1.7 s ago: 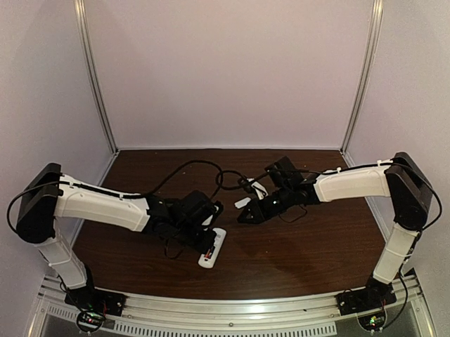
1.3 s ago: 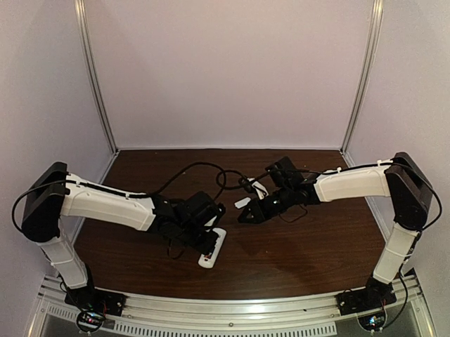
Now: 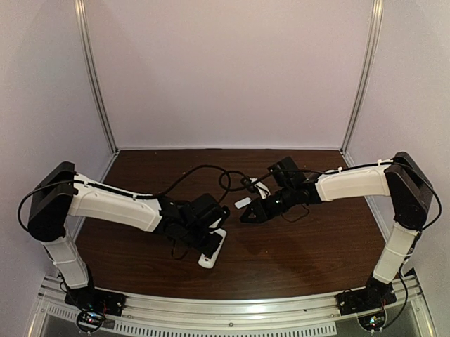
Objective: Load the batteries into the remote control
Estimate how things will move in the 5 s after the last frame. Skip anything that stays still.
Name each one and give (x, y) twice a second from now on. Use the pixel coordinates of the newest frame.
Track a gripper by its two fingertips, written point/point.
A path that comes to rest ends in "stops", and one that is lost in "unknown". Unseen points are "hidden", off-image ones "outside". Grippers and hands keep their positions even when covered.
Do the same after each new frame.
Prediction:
white remote control: (212, 248) (212, 248) (212, 248) (212, 248) (212, 248) (212, 248) (213, 248) (216, 245) (229, 231) (235, 232) (236, 231)
robot's left gripper: (214, 246)/(215, 247) (214, 248)/(215, 249) (213, 251)/(214, 252) (211, 253)/(213, 254) (204, 248)/(216, 256) (196, 246)/(215, 258) (203, 248)/(220, 258) (206, 247)/(217, 255) (220, 228)/(229, 240) (226, 230)/(233, 244) (226, 229)/(233, 243)
robot's right gripper: (242, 220)/(245, 219) (244, 219)/(246, 218) (244, 218)/(247, 217) (244, 218)/(247, 217) (243, 216)/(250, 215) (258, 179)/(274, 178) (272, 172)/(287, 173) (262, 188)/(272, 192) (254, 211)/(259, 217) (244, 226)/(247, 231) (242, 226)/(243, 227)

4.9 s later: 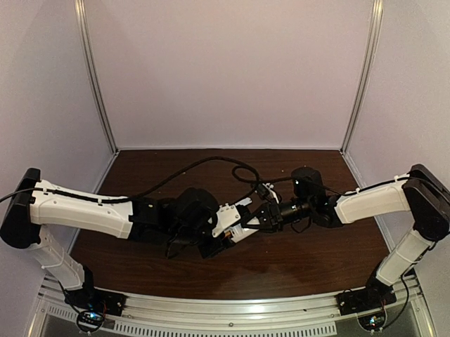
white remote control: (236, 232) (234, 226) (233, 213) (233, 211) (232, 212) (232, 210) (233, 207) (233, 205) (234, 202) (257, 195) (279, 200)
robot's left gripper: (227, 230)/(234, 244) (195, 208)/(218, 223) (202, 220)/(223, 217) (206, 218)/(227, 213) (210, 215)/(230, 210) (213, 215)/(229, 210) (214, 211)/(225, 206) (213, 206)/(226, 203) (209, 208)/(220, 206) (200, 203)/(219, 209) (233, 189)/(250, 203)
robot's right gripper: (242, 226)/(243, 227) (242, 217)/(243, 218) (241, 204)/(242, 206) (241, 204)/(242, 206) (240, 206)/(241, 208) (240, 204)/(241, 206) (240, 200)/(241, 203) (240, 197)/(241, 199) (243, 195)/(243, 198) (267, 187)/(267, 189) (293, 199)/(294, 201)

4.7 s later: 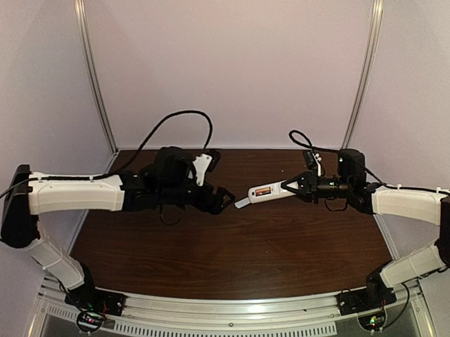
white remote control: (274, 191) (283, 208) (289, 219) (287, 222) (269, 233) (248, 238) stops
white battery cover: (243, 203) (243, 203) (243, 203) (242, 204) (210, 221) (197, 224) (196, 222) (198, 218) (204, 191) (212, 174) (216, 169)
robot's left gripper: (212, 189)/(233, 199) (240, 188)/(256, 202) (245, 190)/(257, 202) (243, 200)/(248, 205) (213, 215)/(218, 219) (194, 223)/(199, 226) (195, 219)/(200, 222) (196, 216)/(201, 220) (201, 187)/(207, 190) (211, 169)/(213, 172) (214, 161)/(213, 164)
robot's right gripper: (282, 185)/(283, 188) (295, 207)/(297, 209) (295, 213)/(297, 215) (295, 214)/(296, 217) (279, 224)/(281, 226) (252, 233)/(254, 235) (249, 233)/(256, 238) (250, 225)/(268, 229) (259, 208)/(278, 208) (240, 183)/(243, 181) (219, 188)/(217, 180)

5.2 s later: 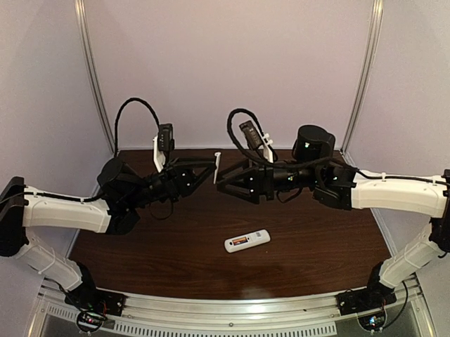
white battery cover: (217, 168) (220, 170) (220, 171) (223, 177) (232, 191) (232, 217) (227, 233) (224, 236) (223, 239) (223, 239) (223, 234)
robot's left gripper: (216, 162)/(215, 165) (219, 164)/(218, 167) (220, 165)/(218, 168) (217, 165)/(216, 170) (204, 163)/(211, 166) (193, 191)/(198, 206) (203, 213)/(199, 238) (220, 226)/(215, 251) (222, 224)/(219, 241) (223, 226)/(220, 242) (221, 226)/(220, 235)
robot's right gripper: (217, 186)/(216, 178) (215, 184)/(216, 177) (215, 184)/(216, 180) (217, 190)/(219, 186) (230, 202)/(233, 196) (236, 228)/(237, 220) (230, 245)/(231, 236) (229, 246)/(230, 237) (229, 250)/(229, 241) (229, 250)/(229, 240) (230, 248)/(233, 221)

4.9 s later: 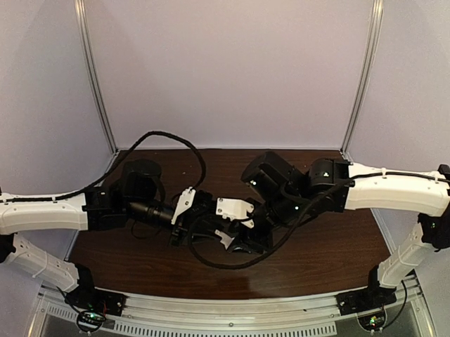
white battery cover: (224, 239) (219, 214) (215, 191) (172, 313) (148, 304) (141, 301) (141, 301) (141, 301) (141, 301) (147, 298) (188, 244)
robot's left gripper: (222, 230)/(221, 239) (212, 204)/(212, 214) (205, 180)/(207, 190) (205, 179)/(206, 188) (177, 192)/(190, 214) (156, 252)/(170, 261) (137, 289)/(147, 291) (128, 296)/(135, 297) (131, 296)/(137, 297) (136, 296)/(137, 296) (176, 243)/(177, 243)
robot's right gripper: (229, 252)/(230, 231) (251, 184)/(261, 172) (240, 179)/(233, 183) (232, 181)/(223, 187) (248, 180)/(251, 182) (253, 204)/(257, 203) (253, 206)/(258, 205) (255, 209)/(260, 207) (256, 210)/(260, 209) (256, 210)/(260, 209) (251, 210)/(255, 209)

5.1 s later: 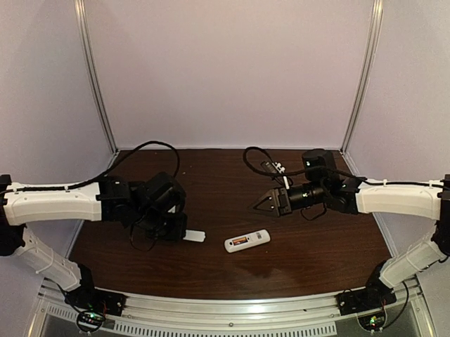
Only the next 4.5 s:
white battery cover: (194, 236) (221, 217) (223, 213) (226, 210) (229, 207) (235, 208) (234, 219) (233, 228) stops
robot's left gripper: (184, 234)/(184, 234) (211, 214)/(212, 215) (215, 211)/(216, 211) (215, 208)/(216, 208) (219, 206)/(219, 206) (193, 193)/(208, 194) (217, 213)/(217, 213) (226, 231)/(221, 230) (227, 241)/(223, 239) (227, 241)/(225, 240)
robot's right gripper: (248, 210)/(251, 210) (230, 222)/(233, 222) (227, 213)/(231, 213) (235, 213)/(239, 213) (233, 213)/(233, 213) (241, 213)/(241, 213) (241, 229)/(241, 228) (238, 227)/(238, 226) (238, 233)/(238, 233) (240, 242)/(239, 219)

